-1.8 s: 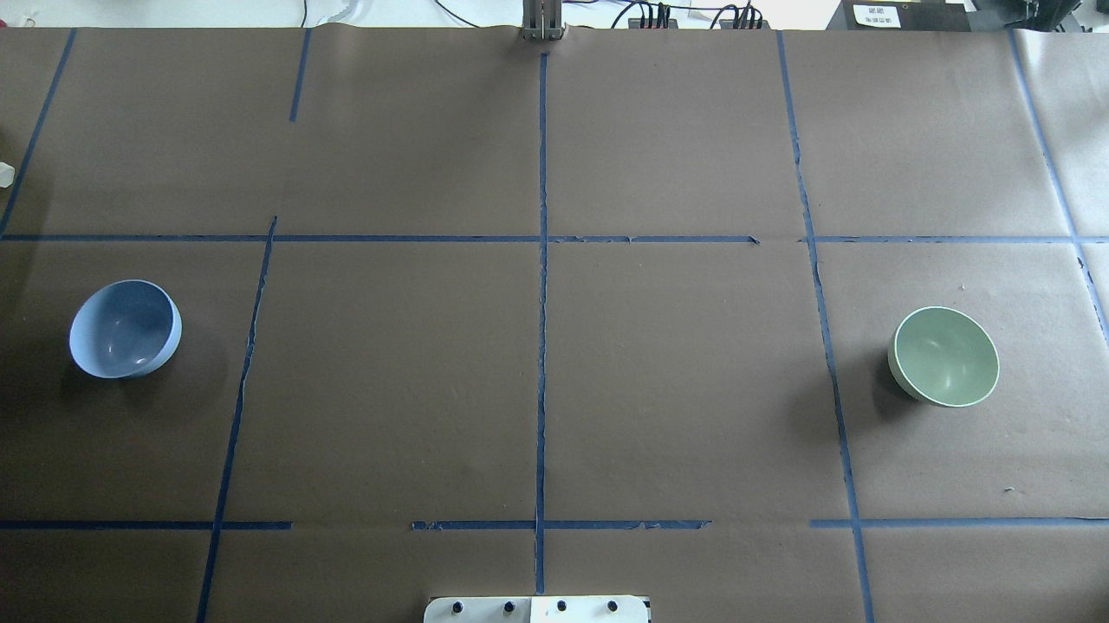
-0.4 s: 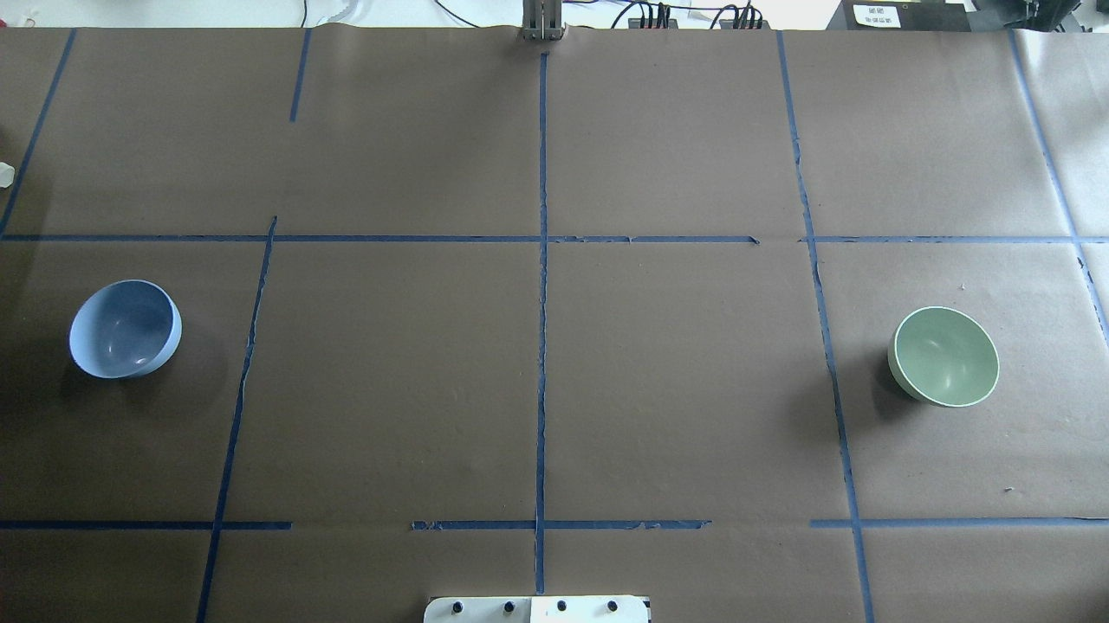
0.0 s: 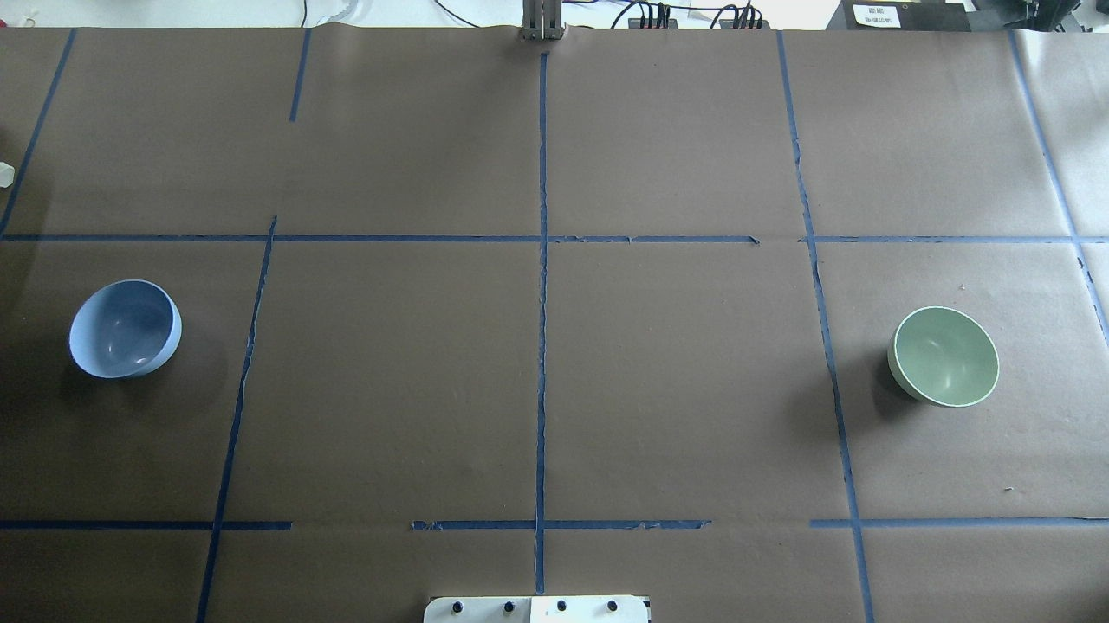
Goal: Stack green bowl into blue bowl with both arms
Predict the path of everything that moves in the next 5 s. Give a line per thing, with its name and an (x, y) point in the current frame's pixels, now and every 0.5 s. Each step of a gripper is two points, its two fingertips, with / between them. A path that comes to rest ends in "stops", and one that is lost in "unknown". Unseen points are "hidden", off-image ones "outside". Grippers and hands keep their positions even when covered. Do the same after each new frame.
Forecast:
blue bowl: (125, 329) (125, 329) (132, 331) (140, 333) (203, 311) (366, 278) (509, 316) (534, 339) (542, 349) stops
robot's left gripper: outside (3, 300)/(70, 303) (43, 326)/(106, 327) (74, 332)/(91, 332) (130, 320)/(133, 320) (325, 292)/(328, 292) (463, 334)/(466, 333) (484, 354)/(487, 353) (491, 362)/(496, 361) (437, 340)/(486, 332) (178, 240)/(252, 254)
robot's right gripper: outside outside outside outside outside outside outside outside outside outside (1078, 269)/outside

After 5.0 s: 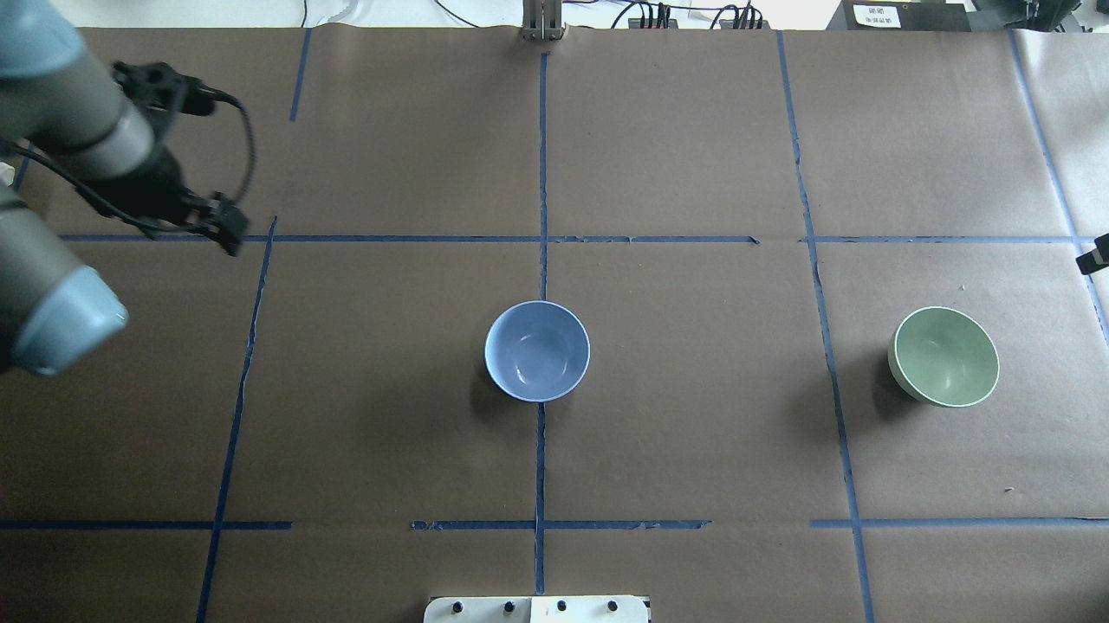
green bowl: (944, 356) (944, 356) (944, 356) (944, 356) (935, 354) (829, 331) (722, 307) (618, 284) (587, 307) (556, 329) (531, 346)
robot's left gripper: (159, 233)/(233, 248) outside outside outside outside outside outside outside stops
robot's right gripper: (1077, 269)/outside (1068, 277)/outside (1053, 307)/outside (983, 349)/(1044, 348) (961, 360)/(1005, 359) (964, 356)/(968, 356) (839, 297)/(842, 298) (661, 307)/(664, 309) (596, 363)/(600, 365) (581, 369)/(584, 370) (564, 362)/(583, 368)

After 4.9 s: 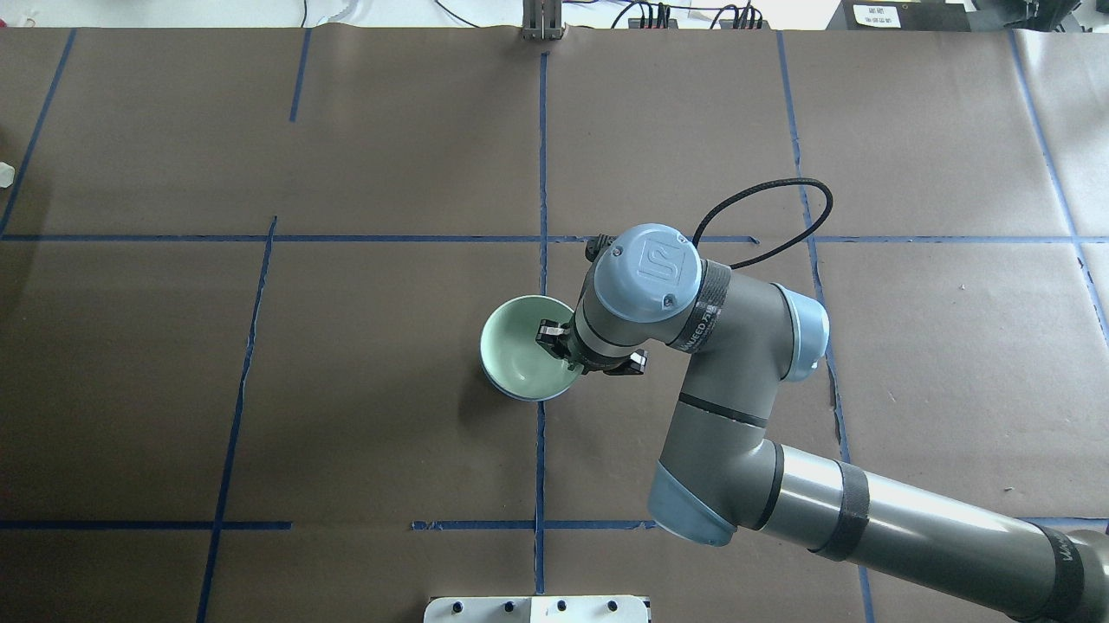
robot's right gripper: (570, 365)/(580, 368) (550, 335)/(608, 354) (661, 252)/(731, 263) (929, 205)/(996, 195) outside outside outside outside stops

